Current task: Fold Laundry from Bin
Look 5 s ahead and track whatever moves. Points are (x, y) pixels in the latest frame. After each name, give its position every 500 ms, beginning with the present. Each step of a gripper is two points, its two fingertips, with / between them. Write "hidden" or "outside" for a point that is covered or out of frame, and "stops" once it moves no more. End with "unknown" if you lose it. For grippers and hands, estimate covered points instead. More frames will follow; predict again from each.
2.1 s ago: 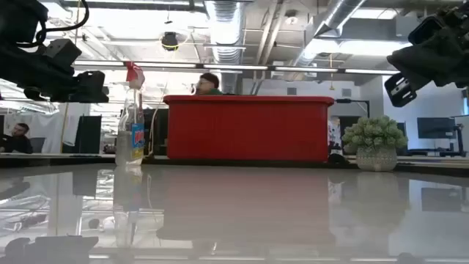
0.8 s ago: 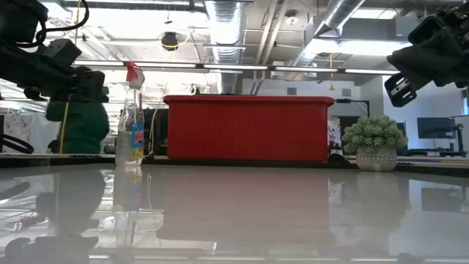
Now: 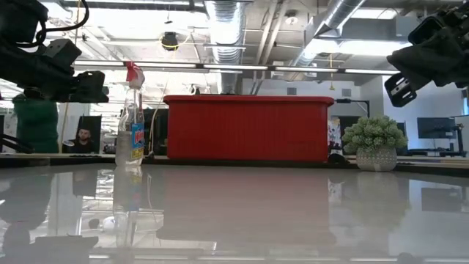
robot's left gripper: (96, 97)/(109, 98) (97, 97)/(111, 98) (112, 108)/(121, 92) (125, 86)/(129, 67) (145, 48)/(151, 31) (189, 9)/(198, 0) (206, 66)/(215, 64) (204, 93)/(214, 90) (208, 116)/(219, 112) (201, 114)/(212, 113) (195, 115)/(206, 116)
robot's right gripper: (399, 47)/(394, 52) (399, 47)/(394, 52) outside outside/(380, 1) (325, 5)/(325, 8) (287, 19)/(288, 22) (286, 35)/(288, 39) (289, 45)/(294, 55) stops

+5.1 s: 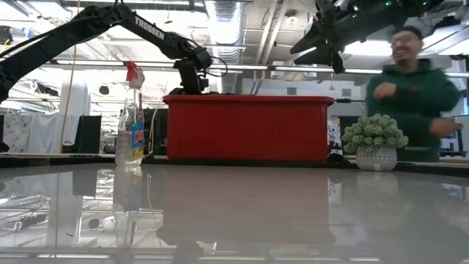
light blue jeans: hidden hidden (220, 88) (224, 63) (223, 47) (210, 55) (194, 83) (194, 117) (194, 144) stops
robot's left gripper: (193, 116)/(204, 118) (198, 115)/(198, 115) (209, 42)/(209, 42) outside outside outside outside (196, 5)/(196, 4) (139, 31)/(128, 21) (107, 91)/(98, 86) (101, 93)/(91, 88)
robot's right gripper: (290, 47)/(295, 58) (291, 44)/(294, 56) (298, 21)/(300, 33) outside/(295, 3) outside outside outside outside/(295, 9) (256, 6)/(260, 24) (195, 75)/(202, 88) (173, 109)/(181, 125)

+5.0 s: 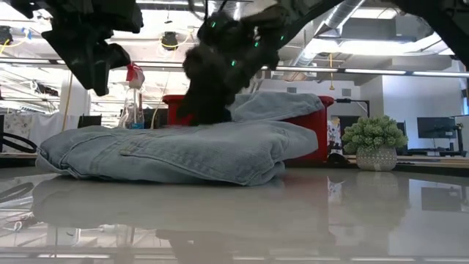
light blue jeans: (194, 147) (218, 130) (242, 113) (256, 100) (254, 93) (253, 87) (238, 73) (224, 59) (209, 45) (192, 67) (198, 83)
robot's left gripper: (101, 93)/(91, 88) (89, 97)/(77, 93) (113, 102)/(95, 101) (111, 135)/(80, 138) (102, 183)/(63, 192) (134, 99)/(133, 99) outside outside outside outside outside
robot's right gripper: (173, 109)/(181, 125) (190, 107)/(191, 109) outside outside outside outside outside outside outside outside outside

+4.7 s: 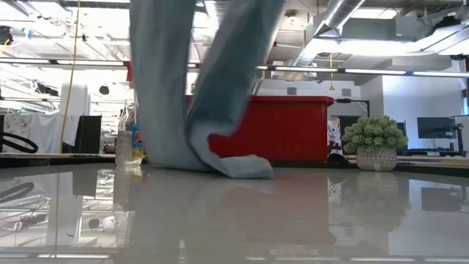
light blue jeans: (194, 79) (202, 85) (217, 87) (232, 87) (247, 87) (246, 92) (237, 101) (234, 105) (234, 107) (234, 109) (232, 111)
robot's left gripper: outside outside outside outside outside (4, 8)/(4, 8) outside outside outside outside outside
robot's right gripper: outside outside outside outside outside outside outside (241, 88)/(251, 100) (228, 138)/(241, 141) (240, 166)/(248, 165) (240, 127)/(241, 127)

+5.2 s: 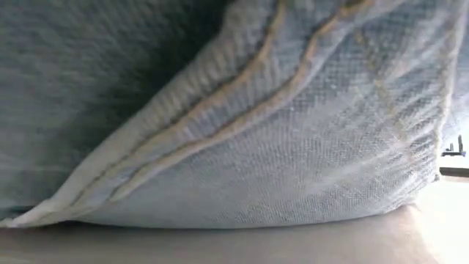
light blue jeans: (231, 111) (231, 111) (229, 113) (229, 114) (229, 115) (229, 117) (172, 161) (191, 163) (183, 157) (176, 152) (169, 147)
robot's left gripper: outside outside outside outside outside outside outside outside outside outside (47, 59)/(47, 38)
robot's right gripper: (244, 121)/(244, 122) (232, 154)/(243, 156) (241, 164)/(253, 165) (255, 155)/(256, 155) (282, 123)/(283, 123) (271, 136)/(272, 136) (303, 111)/(303, 110) (332, 78)/(333, 77) (314, 71)/(317, 71) (287, 60)/(292, 67) (293, 121)/(298, 125)

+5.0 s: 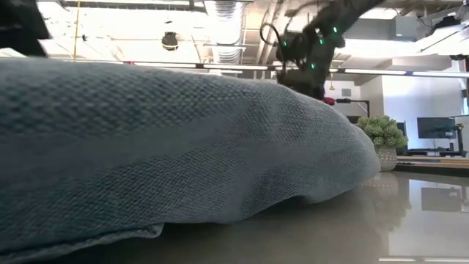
light blue jeans: (169, 147) (169, 147) (170, 149) (171, 148) (176, 152) (188, 161) (199, 170) (193, 180) (187, 185) stops
robot's left gripper: (47, 59)/(47, 38) (73, 93)/(73, 84) (66, 116)/(65, 113) (66, 131)/(67, 124) (71, 128)/(72, 119) (93, 120)/(100, 112) (104, 121)/(111, 115) (104, 124)/(109, 119) (85, 134)/(89, 130) (180, 80)/(191, 64) (222, 98)/(233, 82)
robot's right gripper: (293, 121)/(298, 125) (290, 138)/(296, 143) (306, 155)/(310, 157) (292, 130)/(297, 132) (301, 168)/(310, 172) (316, 129)/(317, 129) (344, 45)/(346, 46) (277, 71)/(284, 76) (279, 70)/(296, 86) (284, 77)/(301, 90) (295, 76)/(311, 87)

